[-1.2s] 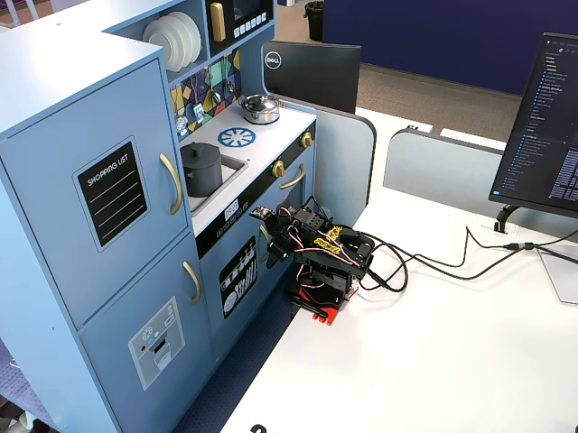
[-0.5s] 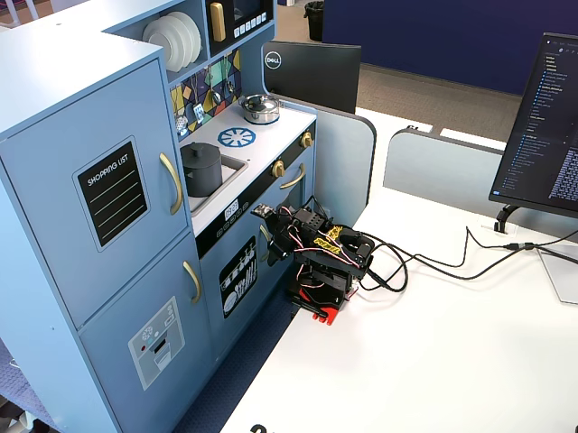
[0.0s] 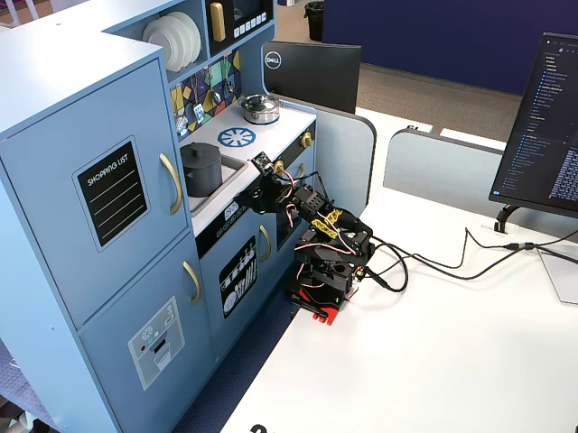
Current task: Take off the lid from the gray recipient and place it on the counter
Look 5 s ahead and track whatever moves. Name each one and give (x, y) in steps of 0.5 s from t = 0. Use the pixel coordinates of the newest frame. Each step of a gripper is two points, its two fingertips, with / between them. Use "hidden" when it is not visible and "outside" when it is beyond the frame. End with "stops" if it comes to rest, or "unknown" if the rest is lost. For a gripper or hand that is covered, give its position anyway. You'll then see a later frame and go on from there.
gray pot lid: (199, 154) (199, 154) (199, 154) (199, 154) (199, 154) (199, 154) (199, 154) (200, 154) (205, 151) (231, 142) (257, 133)
black robot gripper: (234, 199)/(237, 198) (233, 199)/(236, 196) (224, 178)/(231, 171) (212, 158)/(224, 147) (202, 159)/(217, 148) (196, 157)/(211, 146) (193, 157)/(204, 148) (189, 156)/(197, 149) (195, 153)/(202, 146) (223, 141)/(230, 137) (252, 129)/(259, 127)

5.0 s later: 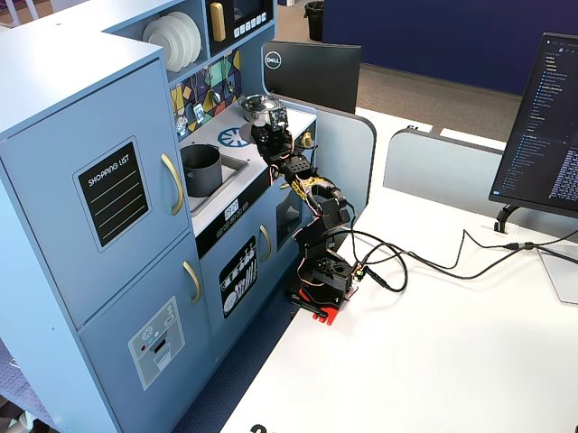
gray pot lid: (257, 133) (256, 143) (256, 149) stops
black robot gripper: (252, 129)/(259, 127) (250, 140)/(257, 138) (248, 145)/(259, 142) (245, 145)/(263, 141) (244, 142)/(267, 136) (245, 142)/(264, 138) (268, 192)/(269, 181) (271, 231)/(271, 223) (268, 264)/(270, 262) stops

